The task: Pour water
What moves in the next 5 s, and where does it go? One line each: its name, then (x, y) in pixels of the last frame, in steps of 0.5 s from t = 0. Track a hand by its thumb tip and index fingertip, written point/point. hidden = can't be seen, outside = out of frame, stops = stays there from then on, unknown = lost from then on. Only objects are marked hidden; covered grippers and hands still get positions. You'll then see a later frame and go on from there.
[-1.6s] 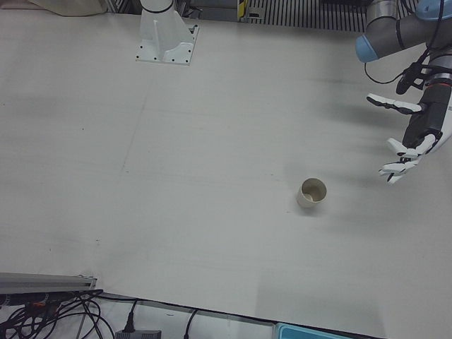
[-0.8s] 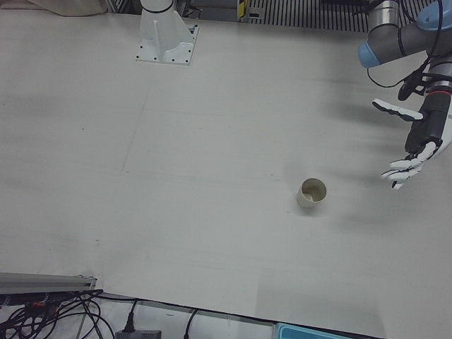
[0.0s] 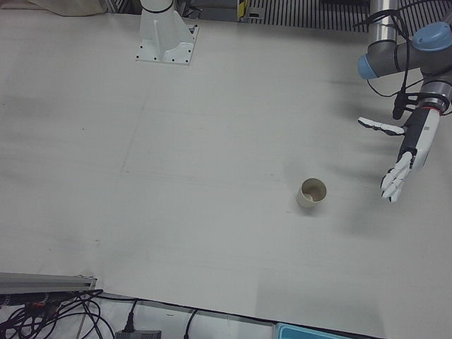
beige cup: (311, 193) (311, 193) (311, 193) (311, 193) (311, 193) (311, 193) (311, 194) (311, 195) (302, 191) (291, 186) (282, 181)
white five-fingered robot hand: (359, 120)/(383, 188) (341, 141)/(361, 210) (327, 156)/(344, 224) (319, 160)/(337, 227) (312, 164)/(333, 231) (307, 165)/(325, 231) (302, 174)/(311, 218) (297, 183)/(297, 204) (288, 179)/(286, 197) (278, 173)/(275, 191) (270, 168)/(266, 186)

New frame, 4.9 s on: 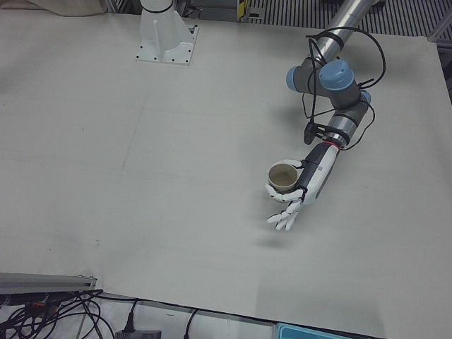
white five-fingered robot hand: (270, 168)/(266, 186) (267, 168)/(266, 185) (265, 167)/(266, 184) (265, 167)/(266, 185) (265, 167)/(266, 185) (265, 167)/(266, 185) (265, 166)/(267, 185) (265, 163)/(266, 184) (264, 162)/(265, 183) (262, 161)/(263, 183) (260, 160)/(261, 182)

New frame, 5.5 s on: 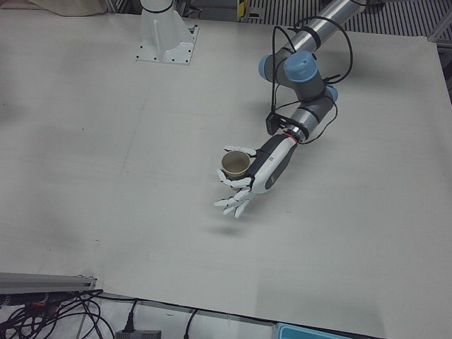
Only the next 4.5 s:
beige cup: (236, 169) (192, 165) (148, 162) (153, 167) (163, 173) (172, 179) (240, 176) (290, 175) (299, 179) (309, 183)
white five-fingered robot hand: (225, 148)/(219, 170) (186, 147)/(175, 166) (147, 146)/(132, 162) (152, 147)/(136, 168) (159, 149)/(145, 174) (167, 151)/(153, 180) (230, 148)/(223, 179) (277, 147)/(274, 179) (287, 149)/(285, 183) (297, 150)/(295, 186)

